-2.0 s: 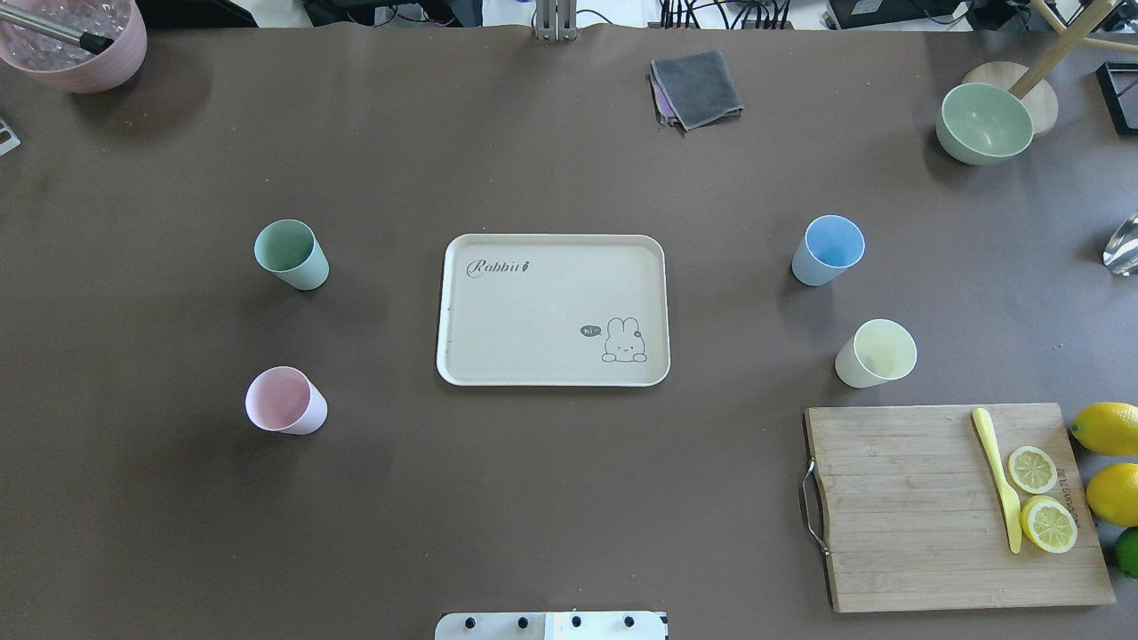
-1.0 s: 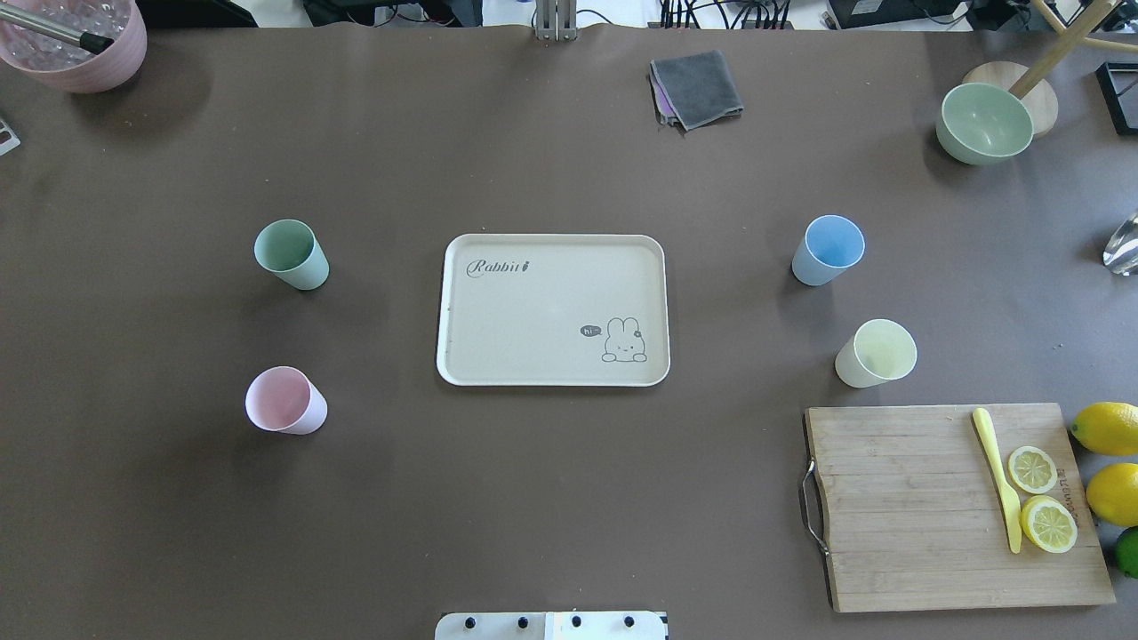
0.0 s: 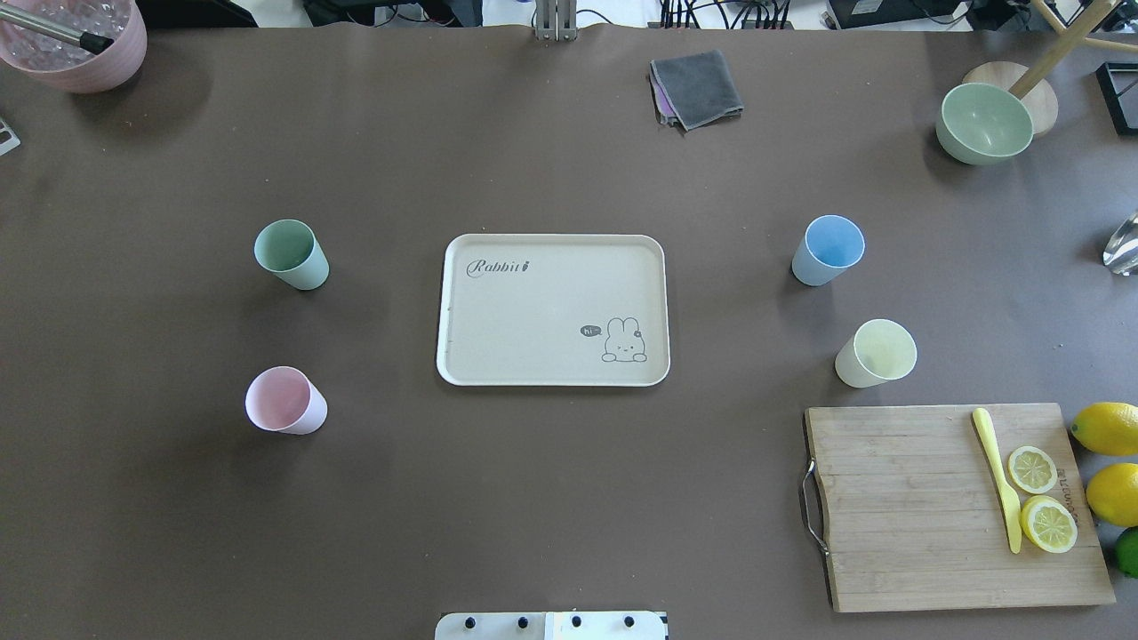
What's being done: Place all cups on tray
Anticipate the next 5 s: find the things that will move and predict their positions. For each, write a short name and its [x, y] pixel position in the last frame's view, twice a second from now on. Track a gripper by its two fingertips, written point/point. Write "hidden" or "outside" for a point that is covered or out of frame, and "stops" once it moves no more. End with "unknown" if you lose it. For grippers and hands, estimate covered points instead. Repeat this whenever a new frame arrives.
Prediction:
robot's left gripper: outside outside outside outside outside outside [22, 204]/[80, 201] [135, 265]/[195, 264] [196, 357]/[258, 358] [227, 395]/[282, 397] [266, 400]/[278, 401]
robot's right gripper: outside outside outside outside outside outside outside [1099, 227]/outside [1024, 232]/[1089, 236] [990, 223]/[1055, 229] [979, 229]/[1045, 234]

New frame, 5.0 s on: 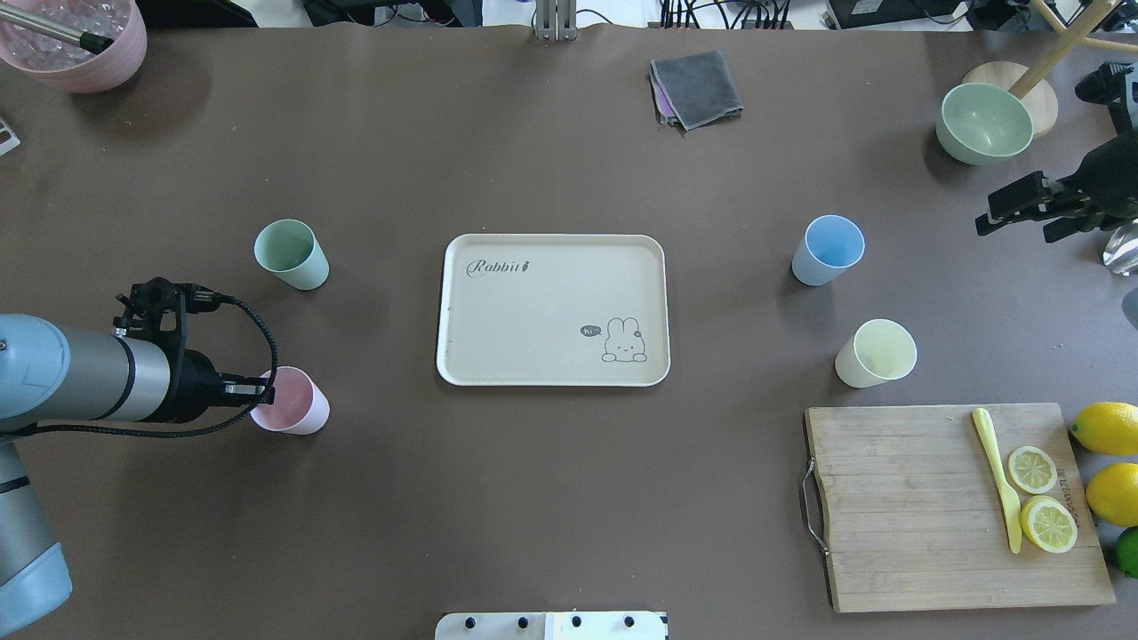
pink cup: [290, 402] [334, 369] [379, 337] [419, 309] [438, 305] [465, 318] [474, 327] stops
pale yellow cup: [875, 354] [875, 354] [875, 354] [875, 354] [875, 354] [875, 354] [875, 354] [875, 352] [864, 313] [793, 293] [704, 280]
robot's left gripper: [263, 400]/[279, 400] [282, 386]/[284, 386] [362, 328]/[364, 328] [389, 315]/[391, 315] [407, 306]/[410, 306] [445, 329]/[447, 328] [448, 330]/[450, 330] [445, 331]/[448, 331] [435, 332]/[470, 329] [397, 304]/[465, 302] [266, 233]/[333, 242]
robot's right gripper: [980, 228]/[1046, 233] [952, 247]/[1018, 248] [911, 280]/[976, 280] [895, 326]/[959, 322] [886, 351]/[950, 346] [885, 353]/[949, 348] [883, 354]/[945, 348] [885, 350]/[907, 348] [886, 318]/[888, 318] [842, 270]/[844, 270] [728, 273]/[731, 273]

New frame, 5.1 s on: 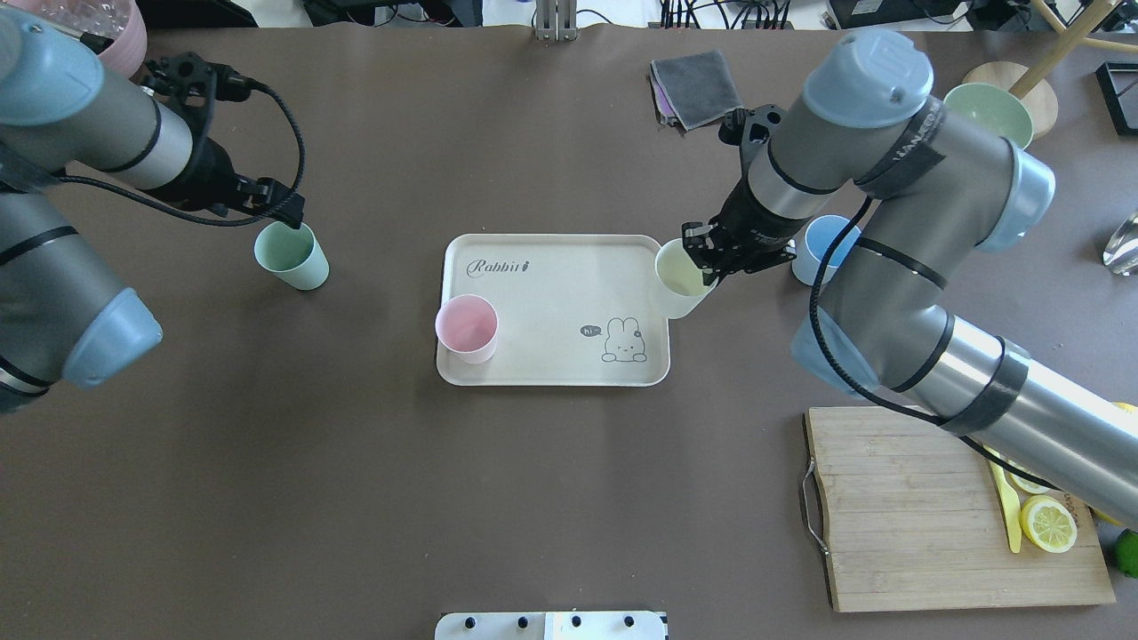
pale yellow cup: [685, 277] [635, 313] [624, 327] stops
green cup: [292, 254] [292, 254] [292, 254] [292, 254] [293, 254] [299, 250] [332, 226] [364, 201] [399, 194] [433, 221] [446, 241]
robot's left gripper: [233, 218]/[299, 229] [196, 191]/[260, 204] [216, 196]/[275, 206] [219, 203]/[279, 212] [245, 245]/[301, 253] [273, 258]/[290, 260] [307, 220]/[309, 220] [346, 191]/[349, 191] [373, 198]/[376, 198] [413, 234]/[415, 234] [422, 249]/[424, 249]
robot's right gripper: [707, 281]/[709, 281] [661, 315]/[663, 315] [652, 326]/[655, 326] [647, 304]/[677, 307] [670, 232]/[738, 246] [754, 172]/[825, 185] [884, 173]/[954, 176] [888, 199]/[957, 201] [835, 243]/[901, 245] [830, 257]/[887, 259] [842, 241]/[848, 241]

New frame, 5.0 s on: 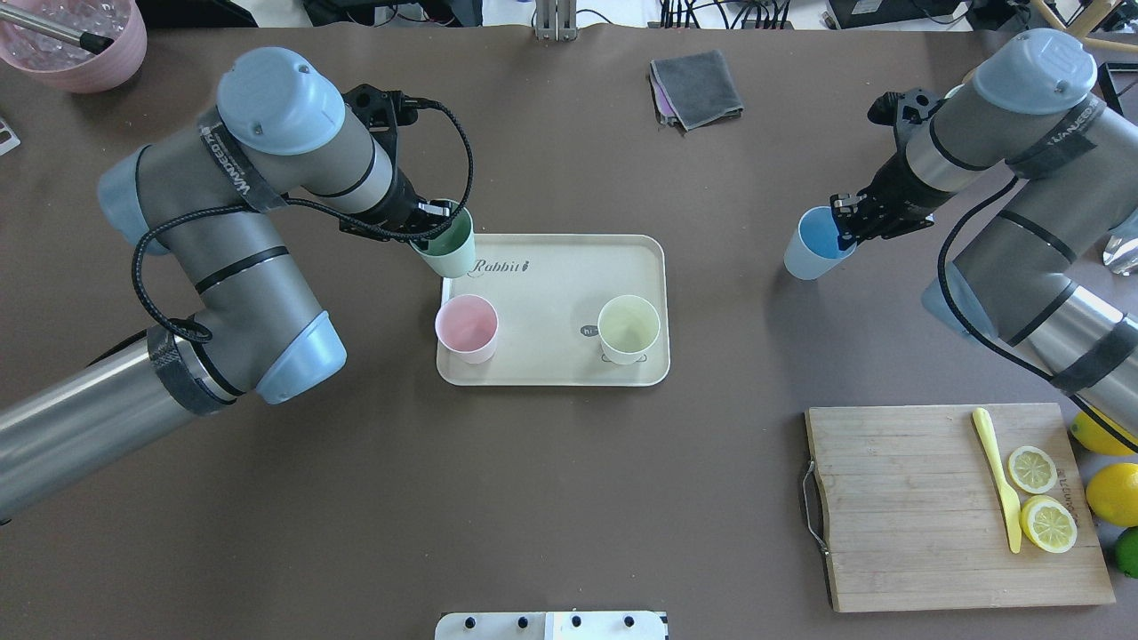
green cup: [445, 240] [465, 262] [482, 264] stops
blue cup: [820, 242] [817, 200] [773, 195] [700, 221] [645, 248] [624, 260] stops
robot's left gripper: [421, 247]/[423, 247] [443, 274]/[445, 274] [463, 269]/[466, 269] [432, 244]/[474, 244] [324, 175]/[389, 184] [246, 135]/[312, 148] [224, 126]/[292, 137] [180, 105]/[248, 117] [66, 97]/[132, 122] outside outside
robot's right gripper: [841, 242]/[849, 243] [842, 201]/[844, 202] [803, 191]/[806, 192] [720, 227]/[723, 227] [662, 255]/[665, 255] [647, 266]/[651, 267] [629, 218]/[673, 225] [701, 145]/[768, 157] [868, 134]/[935, 143] [1026, 162]/[1097, 165] outside

